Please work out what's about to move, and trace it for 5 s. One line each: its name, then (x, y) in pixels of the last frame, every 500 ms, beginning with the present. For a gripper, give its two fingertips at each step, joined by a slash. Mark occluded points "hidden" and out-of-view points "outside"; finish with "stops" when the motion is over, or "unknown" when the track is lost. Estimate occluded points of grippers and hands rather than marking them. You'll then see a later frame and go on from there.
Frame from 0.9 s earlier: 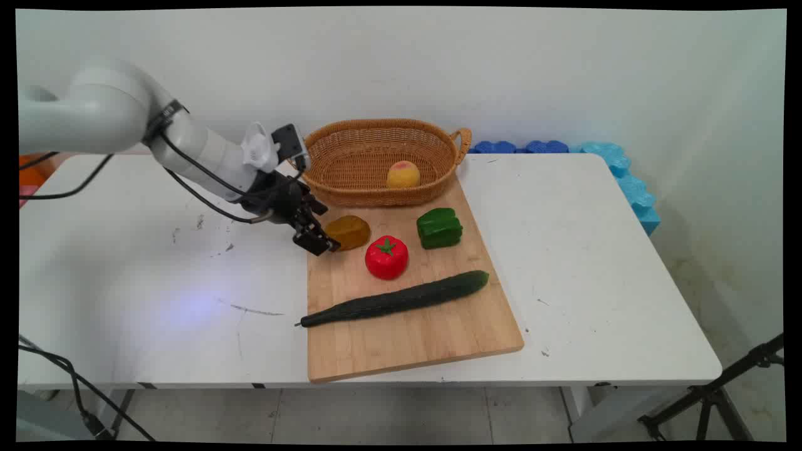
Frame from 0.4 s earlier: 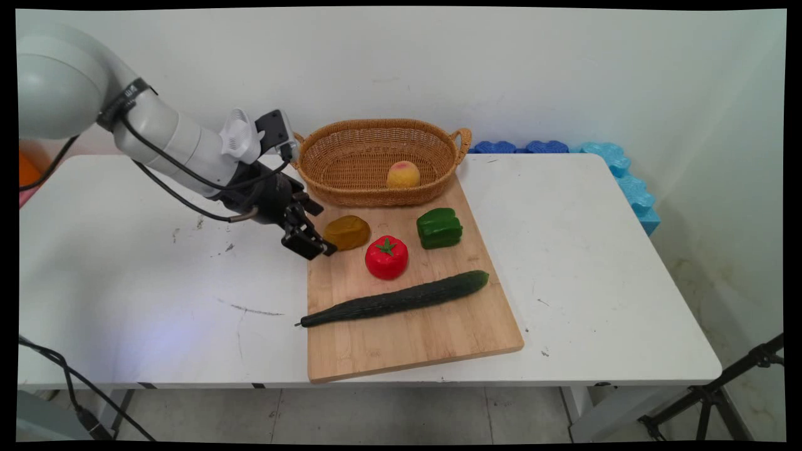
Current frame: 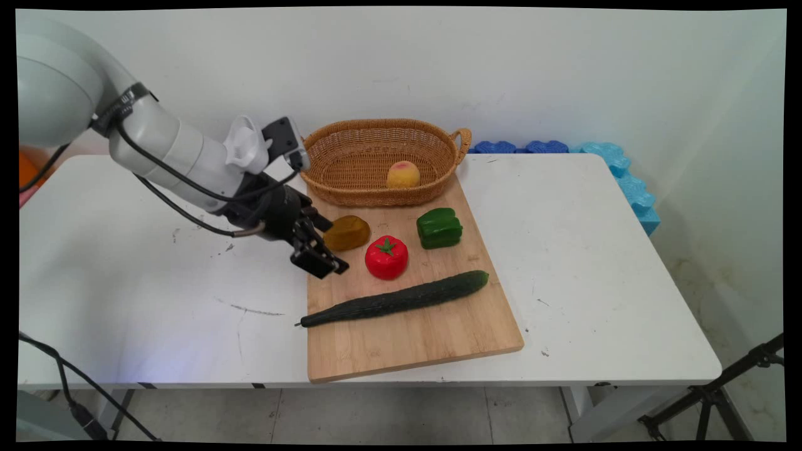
dark green cucumber: (396, 301) (396, 301) (396, 301) (396, 301) (396, 300) (399, 289) (410, 263) (413, 221) (400, 172) (387, 147) (378, 136)
black robot gripper: (346, 268)/(330, 225) (363, 292)/(343, 250) (370, 316)/(357, 272) (378, 317)/(367, 285) (385, 317)/(375, 294) (389, 305)/(379, 286) (398, 278)/(389, 260) (398, 238)/(389, 218) (384, 188)/(377, 169) (371, 160)/(367, 143) (363, 148)/(360, 131)

